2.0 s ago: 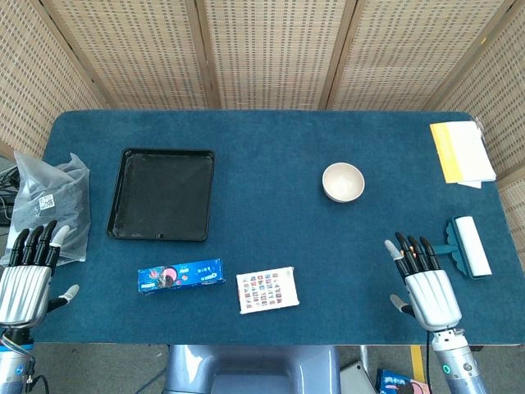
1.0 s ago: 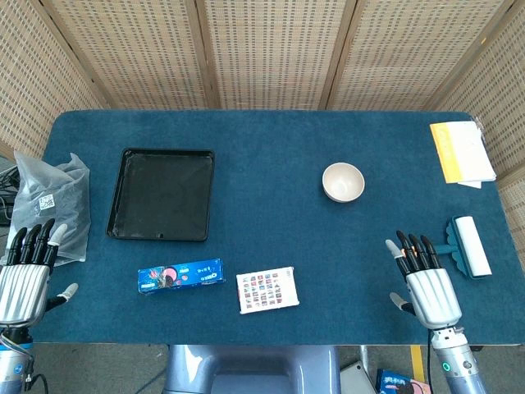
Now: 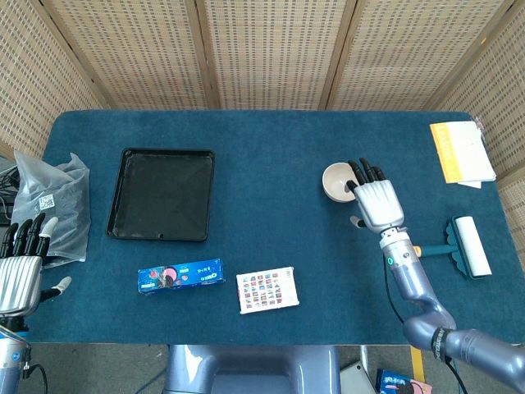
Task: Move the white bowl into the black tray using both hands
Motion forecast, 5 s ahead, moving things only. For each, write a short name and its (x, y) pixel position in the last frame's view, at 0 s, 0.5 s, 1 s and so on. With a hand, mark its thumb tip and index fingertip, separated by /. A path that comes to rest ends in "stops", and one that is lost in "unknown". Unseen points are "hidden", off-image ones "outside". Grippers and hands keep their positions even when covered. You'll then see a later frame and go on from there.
white bowl: (343, 182) (343, 182) (343, 182) (343, 182) (342, 182) (335, 179) (314, 177) (271, 188) (257, 193) (251, 195) (250, 195)
left robot hand: (70, 278)/(57, 218) (70, 277)/(58, 217) (70, 277)/(58, 217) (72, 277)/(60, 218) (72, 277)/(62, 218) (73, 277)/(62, 218) (72, 277)/(60, 218) (73, 278)/(62, 218) (73, 279)/(62, 219) (74, 280)/(64, 220) (80, 282)/(71, 221)
right robot hand: (352, 218)/(347, 188) (348, 203)/(346, 179) (344, 207)/(342, 185) (342, 204)/(341, 185) (339, 204)/(338, 184) (336, 200)/(334, 182) (314, 201)/(311, 182) (274, 212)/(267, 193) (260, 216)/(252, 196) (258, 222)/(244, 191) (299, 231)/(288, 189)

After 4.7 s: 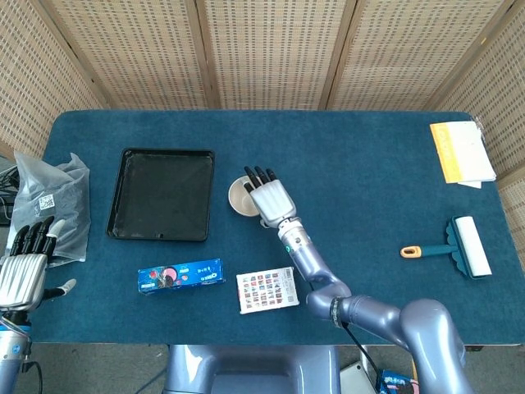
white bowl: (250, 195) (250, 195) (250, 195) (250, 195) (250, 195) (250, 195) (250, 195) (250, 195) (250, 195) (250, 193) (239, 186)
left robot hand: (75, 281)/(64, 220) (84, 283)/(77, 223) (93, 284)/(89, 225) (102, 281)/(101, 225) (136, 243)/(141, 205) (186, 217)/(194, 192) (220, 220)/(230, 194) (232, 223)/(243, 195) (239, 221)/(250, 194) (240, 218)/(251, 192) (227, 210)/(237, 185)
right robot hand: (262, 222)/(245, 185) (331, 239)/(325, 193) (392, 257)/(395, 203) (411, 274)/(418, 220) (408, 275)/(417, 220) (411, 272)/(423, 216) (415, 270)/(429, 214) (416, 268)/(432, 213) stops

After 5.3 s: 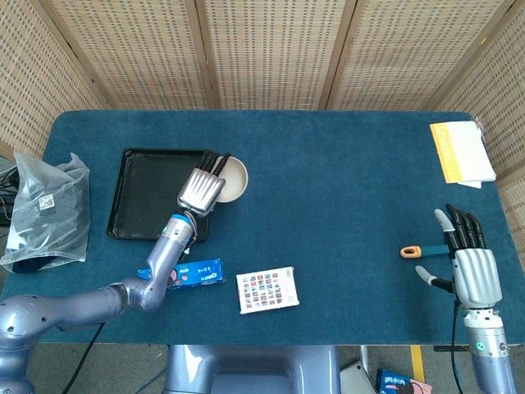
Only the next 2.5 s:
white bowl: (226, 179) (176, 186) (172, 190) stops
left robot hand: (213, 205)/(223, 179) (167, 212)/(172, 187) (164, 214)/(170, 189) (160, 216)/(166, 176) (127, 237)/(126, 179) (92, 273)/(85, 215)
right robot hand: (417, 267)/(436, 210) (415, 268)/(434, 212) (414, 268)/(432, 212) (412, 269)/(430, 213) (410, 274)/(423, 218) (409, 282)/(413, 225)

